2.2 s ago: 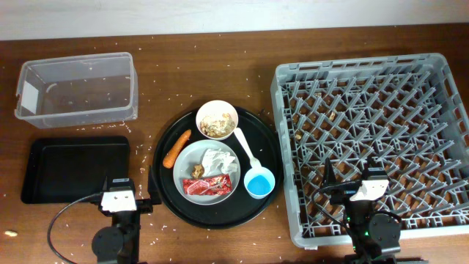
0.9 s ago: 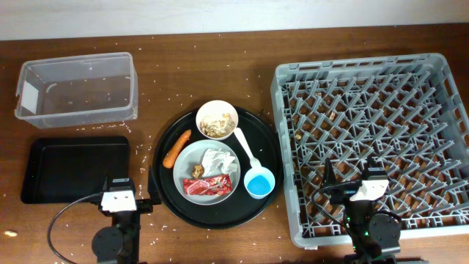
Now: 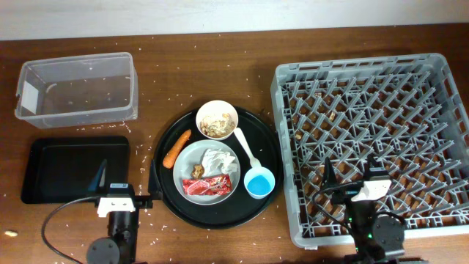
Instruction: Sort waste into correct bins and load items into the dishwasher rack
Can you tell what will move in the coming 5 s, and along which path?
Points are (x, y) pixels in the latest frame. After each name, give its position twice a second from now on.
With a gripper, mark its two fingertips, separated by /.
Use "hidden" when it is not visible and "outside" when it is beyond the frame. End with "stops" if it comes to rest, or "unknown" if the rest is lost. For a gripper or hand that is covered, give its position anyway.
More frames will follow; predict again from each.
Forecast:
pink bowl: (217, 120) (217, 120) (217, 120) (217, 120) (217, 120) (217, 120) (216, 114) (201, 106) (153, 95) (123, 115) (111, 157)
rice and food scraps: (217, 125) (217, 125) (217, 125) (217, 125) (217, 125) (217, 125) hidden hidden (128, 94) (119, 119) (104, 162)
carrot: (177, 149) (177, 149) (177, 149) (177, 149) (177, 149) (177, 149) hidden hidden (177, 139) stops
round black tray: (217, 167) (217, 167) (217, 167) (217, 167) (217, 167) (217, 167) (216, 159) stops
robot's left gripper: (106, 160)/(150, 160) (110, 105)/(154, 114) (134, 91)/(168, 97) (179, 101)/(212, 109) (233, 108)/(248, 117) (236, 117)/(242, 120) (236, 118)/(236, 118) (225, 112)/(225, 112) (184, 93)/(184, 93) (108, 98)/(108, 98) (123, 145)/(123, 145)
robot's right gripper: (328, 158)/(366, 156) (346, 155)/(391, 151) (325, 135)/(367, 128) (311, 142)/(348, 134) (312, 149)/(346, 142) (312, 150)/(346, 144) (311, 151)/(344, 146) (310, 151)/(344, 146) (310, 151)/(344, 146) (311, 151)/(344, 146) (311, 156)/(344, 150)

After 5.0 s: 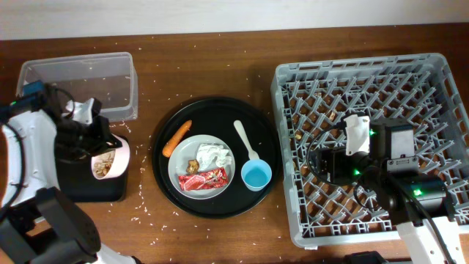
pink bowl: (111, 157) (102, 151) (94, 145) (91, 140) (95, 137) (179, 105) (204, 110) (207, 114) (207, 114) hidden hidden
rice and food scraps: (104, 162) (99, 167) (94, 171) (91, 174) stops
crumpled white napkin: (214, 157) (214, 157) (214, 157) (214, 157) (214, 157) (214, 157) (214, 157) (214, 157) (214, 157) (214, 154) (215, 146)
robot's left gripper: (123, 145)/(123, 145) (91, 129)/(91, 129) (87, 137)/(87, 137) (73, 136)/(73, 136) (72, 134)/(72, 134) (197, 99)/(197, 99) (219, 119)/(224, 122) (168, 86)/(190, 88) (182, 134)/(207, 138) (208, 147)/(225, 159) (215, 143)/(215, 143)
robot's right gripper: (311, 156)/(344, 150) (310, 157)/(342, 151) (309, 158)/(341, 152) (309, 159)/(341, 154) (309, 159)/(341, 153) (308, 155)/(340, 149) (308, 155)/(339, 149) (284, 111)/(311, 102) (270, 131)/(294, 127) (302, 136)/(330, 128) (304, 139)/(333, 131)

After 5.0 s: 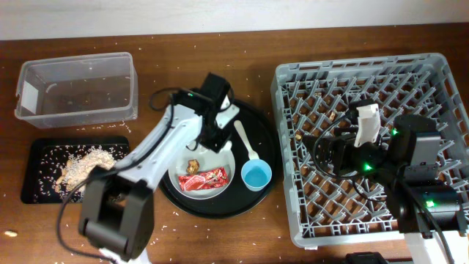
crumpled white napkin: (215, 146) (158, 115) (113, 90) hidden (113, 90) stops
red wrapper: (203, 180) (203, 180) (203, 180) (203, 180) (203, 180) (201, 181) (202, 169) (154, 116) (116, 81) hidden (124, 91)
robot's left gripper: (215, 143)/(215, 143) (122, 68)/(122, 68) (106, 83)/(140, 79) (189, 145)/(213, 165) (202, 156)/(215, 183) (205, 166)/(212, 180) (211, 164)/(211, 164) (157, 69)/(157, 69) (95, 67)/(130, 65) (204, 134)/(235, 152) (220, 151)/(237, 163)

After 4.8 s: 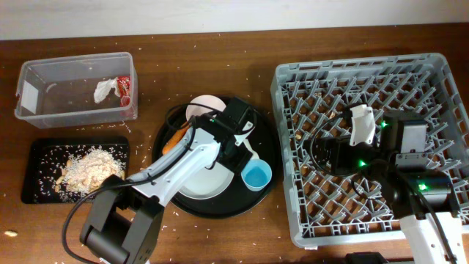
pink bowl: (207, 114) (207, 114) (207, 114) (199, 116) (192, 117) stops
grey plate: (202, 167) (202, 167) (200, 167) (193, 168) (183, 166) (163, 153) (140, 158) (108, 150) (159, 131) (202, 121) (231, 123)
brown food lump: hidden hidden hidden hidden hidden hidden (122, 162) (102, 164) (106, 167) stops
white plastic fork: (249, 145) (249, 145) (249, 145) (242, 144) (237, 143) (237, 143) (237, 143) (237, 143) (237, 143) (237, 143) hidden
carrot: (177, 139) (177, 139) (176, 139) (169, 142) (163, 144) hidden (165, 144) (165, 144) (165, 144) (165, 144) hidden
round black tray: (216, 157) (216, 157) (216, 157) (210, 158) (206, 158) stops
robot's left gripper: (217, 147)/(241, 163) (214, 164)/(229, 173) (210, 184)/(225, 192) (222, 184)/(222, 184) (216, 175)/(216, 175) (195, 154)/(195, 154) (164, 150)/(164, 150) (110, 141)/(110, 141) (108, 134)/(108, 134) (205, 127)/(205, 127) (228, 156)/(228, 156)
robot's right gripper: (305, 144)/(335, 139) (308, 143)/(338, 140) (311, 146)/(342, 145) (311, 145)/(342, 144) (309, 141)/(340, 140) (309, 140)/(340, 139) (309, 141)/(340, 141) (307, 143)/(338, 143) (307, 143)/(338, 143) (305, 140)/(334, 138) (305, 123)/(335, 119)

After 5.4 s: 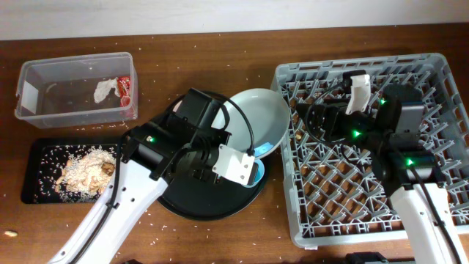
grey plate: (254, 124) (259, 119) (258, 105) (263, 91) (331, 77) (375, 97) (362, 107) stops
blue cup: (249, 171) (249, 171) (249, 171) (249, 171) (249, 171) (249, 171) (249, 171) (249, 171) (249, 171) (246, 152) (239, 106)
robot's left gripper: (233, 159)/(233, 159) (234, 150)/(234, 150) (244, 132)/(244, 132) (262, 126)/(251, 147) (213, 93)/(237, 128) (185, 85)/(218, 110) (183, 85)/(216, 109) (187, 102)/(219, 125) (232, 157)/(243, 166) (239, 166)/(239, 166) (224, 103)/(224, 103)
robot's right gripper: (298, 107)/(323, 102) (283, 113)/(292, 110) (285, 108)/(289, 107) (285, 105)/(285, 105) (386, 78)/(386, 78) (414, 90)/(415, 90) (381, 89)/(406, 87) (331, 98)/(374, 90) (320, 110)/(355, 105) (320, 111)/(355, 106) (284, 98)/(304, 90)

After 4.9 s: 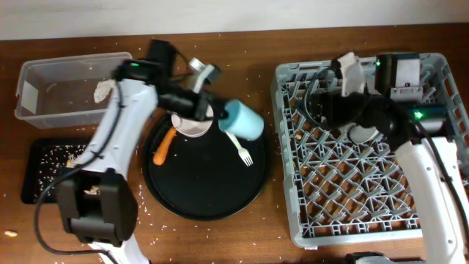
pink bowl: (193, 117) (193, 117) (193, 117) (193, 117) (193, 117) (193, 117) (193, 117) (193, 118) (195, 122) (224, 114) (254, 104)
blue cup: (241, 120) (239, 97) (235, 93) (288, 102) (340, 115) (330, 130) (327, 135) (325, 139) hidden hidden (322, 139)
white plastic fork: (237, 143) (237, 143) (237, 143) (237, 143) (237, 143) (237, 143) (237, 143) (237, 143) (237, 145) (239, 153) (240, 160)
carrot: (165, 144) (165, 144) (165, 144) (165, 144) (165, 144) (165, 144) (165, 144) (165, 144) (166, 143) (171, 138) (177, 132)
robot's left gripper: (229, 117)/(229, 117) (228, 90)/(228, 90) (225, 89)/(225, 89) (227, 90)/(227, 92) (207, 101)/(218, 104) (205, 102)/(216, 106) (189, 106)/(204, 109) (155, 108)/(174, 106) (147, 108)/(181, 105) stops
robot's right gripper: (297, 105)/(324, 98) (259, 103)/(265, 85) (237, 109)/(242, 95) (281, 85)/(289, 79) (339, 118)/(359, 121) (316, 128)/(349, 131) (267, 100)/(298, 96) (203, 114)/(217, 112) (212, 121)/(213, 121) (233, 114)/(233, 114) (292, 92)/(292, 92)

